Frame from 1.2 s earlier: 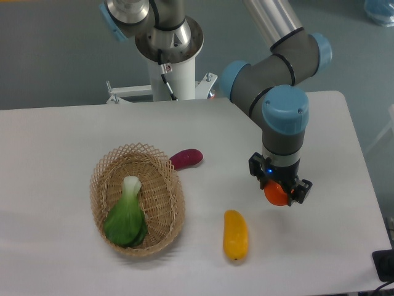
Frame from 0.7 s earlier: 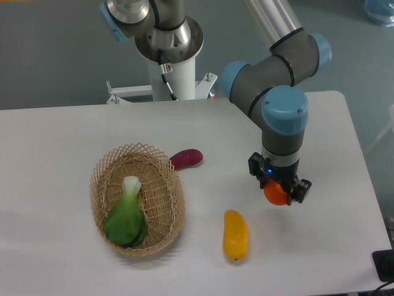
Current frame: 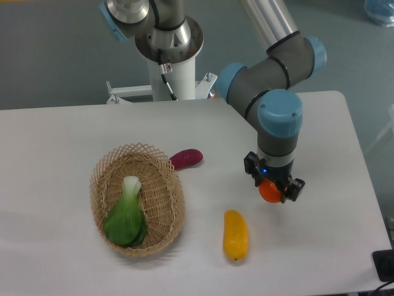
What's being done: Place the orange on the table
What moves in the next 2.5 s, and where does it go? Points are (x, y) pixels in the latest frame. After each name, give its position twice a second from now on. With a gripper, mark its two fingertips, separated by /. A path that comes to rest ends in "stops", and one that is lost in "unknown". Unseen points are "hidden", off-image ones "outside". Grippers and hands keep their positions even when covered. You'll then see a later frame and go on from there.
orange: (273, 189) (265, 185) (260, 179) stops
gripper: (282, 198)/(260, 185) (274, 195)/(253, 183) (267, 189)/(247, 173) (274, 187)/(248, 169) (300, 186)/(269, 170) (329, 191)/(295, 172)

